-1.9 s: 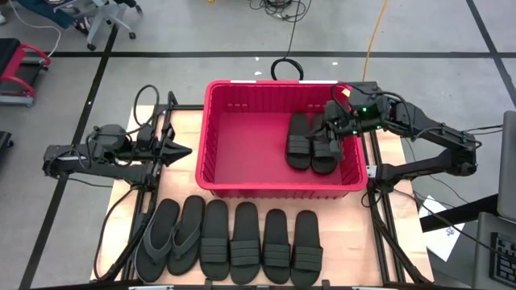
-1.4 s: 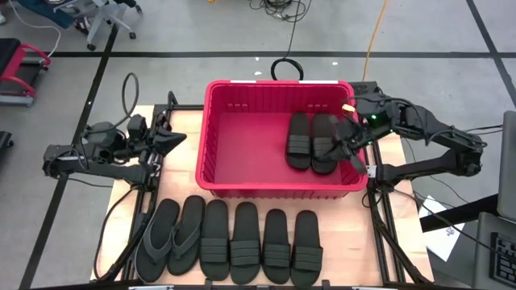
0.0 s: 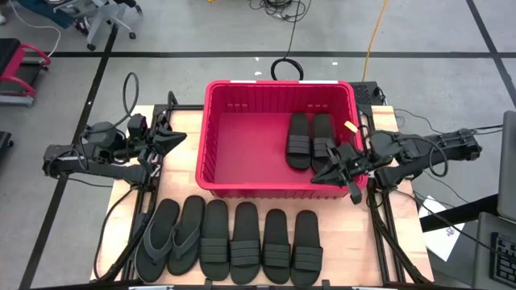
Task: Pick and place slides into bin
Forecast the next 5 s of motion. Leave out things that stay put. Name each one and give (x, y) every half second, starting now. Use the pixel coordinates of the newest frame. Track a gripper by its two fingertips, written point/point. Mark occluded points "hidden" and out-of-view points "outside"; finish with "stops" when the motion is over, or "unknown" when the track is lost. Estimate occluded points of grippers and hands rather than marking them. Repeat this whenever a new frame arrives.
black slide sandal: (306, 248) (306, 248) (306, 248) (306, 248) (306, 248) (306, 248) (307, 249) (307, 250) (308, 251) (314, 252) (307, 195)
robot's right gripper: (313, 181)/(313, 181) (326, 207)/(326, 207) (348, 223)/(348, 223) (337, 242)/(335, 241) (326, 246)/(321, 239) (335, 255)/(330, 248) (321, 260)/(316, 249) (308, 266)/(304, 252) (307, 268)/(307, 267) (319, 278)/(319, 278) (315, 242)/(315, 242)

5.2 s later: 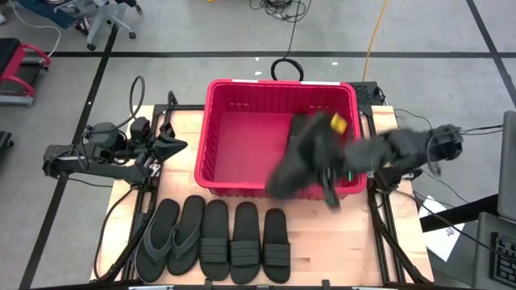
black slide sandal: (300, 156) (315, 98) (299, 111) (282, 124) (273, 132) (273, 135) (273, 138) stops
robot's right gripper: (297, 175)/(297, 174) (308, 107)/(308, 107) (285, 125)/(285, 125) (275, 139)/(275, 139) (267, 147)/(267, 147) (269, 151)/(269, 150) (274, 150)/(274, 150) (274, 151)/(274, 149) (276, 153)/(275, 148) (275, 151)/(274, 143) (275, 141)/(273, 131)

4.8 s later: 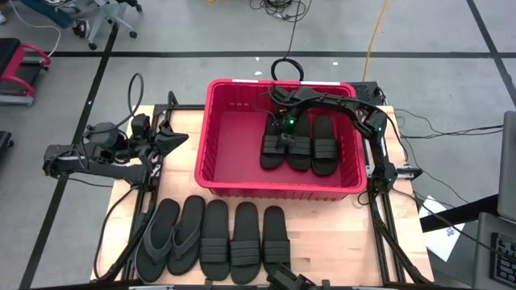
robot's left gripper: (188, 137)/(188, 138) (188, 137)/(188, 138) (191, 144)/(191, 145) (192, 144)/(191, 146) (192, 144)/(191, 146) (190, 145)/(190, 146) (189, 163)/(188, 164) (219, 182)/(219, 182) (263, 189)/(262, 189) (270, 235)/(270, 235) (257, 245)/(257, 245)
robot's right gripper: (275, 147)/(273, 139) (282, 138)/(281, 129) (324, 175)/(324, 175) (347, 208)/(347, 208) (340, 198)/(340, 198) (316, 182)/(316, 182) (323, 139)/(323, 139) (326, 134)/(326, 134) (331, 149)/(331, 149) stops

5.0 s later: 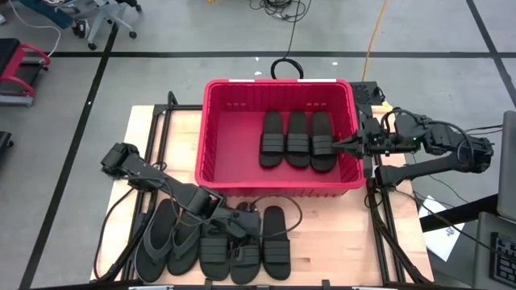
black slide sandal: (276, 243) (276, 243) (276, 243) (276, 243) (279, 244) (279, 253) (264, 229) (250, 180) (238, 137) stops
robot's left gripper: (257, 245)/(257, 245) (279, 250)/(279, 250) (279, 240)/(279, 251) (272, 238)/(274, 254) (279, 247)/(279, 260) (278, 265)/(278, 266) (262, 252)/(262, 252) (238, 171)/(238, 171) (241, 146)/(241, 146) (238, 141)/(238, 141) (234, 145)/(234, 145)
robot's right gripper: (333, 146)/(333, 146) (334, 155)/(334, 155) (335, 157)/(335, 157) (335, 157)/(335, 157) (335, 158)/(335, 158) (335, 158)/(335, 158) (335, 158)/(335, 158) (333, 149)/(333, 149) (342, 141)/(342, 141) (341, 144)/(341, 144) (337, 134)/(337, 134)

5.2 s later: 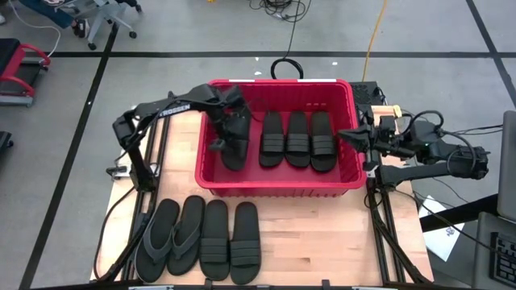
robot's left gripper: (235, 147)/(235, 147) (238, 153)/(238, 153) (246, 144)/(246, 144) (246, 147)/(246, 147) (246, 147)/(246, 147) (245, 142)/(244, 148) (246, 132)/(243, 142) (244, 117)/(243, 119) (230, 125)/(230, 125) (241, 166)/(241, 166) (226, 212)/(226, 212)
robot's right gripper: (338, 132)/(338, 132) (339, 129)/(339, 129) (336, 130)/(336, 130) (338, 128)/(338, 128) (338, 128)/(338, 128) (338, 128)/(338, 128) (337, 129)/(337, 129) (342, 139)/(342, 139) (346, 148)/(346, 148) (351, 150)/(351, 150) (347, 152)/(347, 152)

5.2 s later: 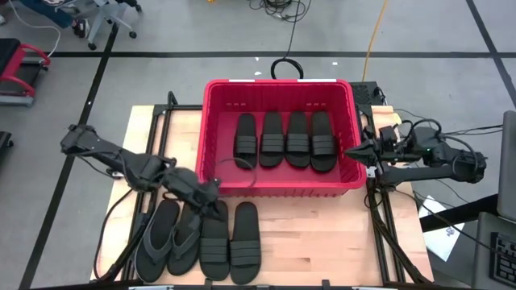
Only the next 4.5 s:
black slide sandal: (245, 243) (245, 243) (245, 243) (245, 243) (246, 244) (249, 247) (258, 231) (262, 137) (277, 114) (281, 90)
robot's left gripper: (226, 222)/(226, 222) (247, 235)/(247, 235) (239, 248)/(239, 251) (237, 238)/(236, 249) (241, 247)/(241, 259) (245, 263)/(245, 264) (251, 253)/(251, 253) (274, 150)/(274, 150) (291, 135)/(291, 135) (290, 108)/(290, 108)
robot's right gripper: (344, 153)/(344, 153) (345, 161)/(345, 161) (347, 166)/(347, 166) (347, 166)/(347, 166) (347, 166)/(347, 166) (347, 166)/(347, 166) (347, 166)/(347, 166) (347, 165)/(347, 165) (335, 149)/(335, 148) (322, 124)/(320, 117)

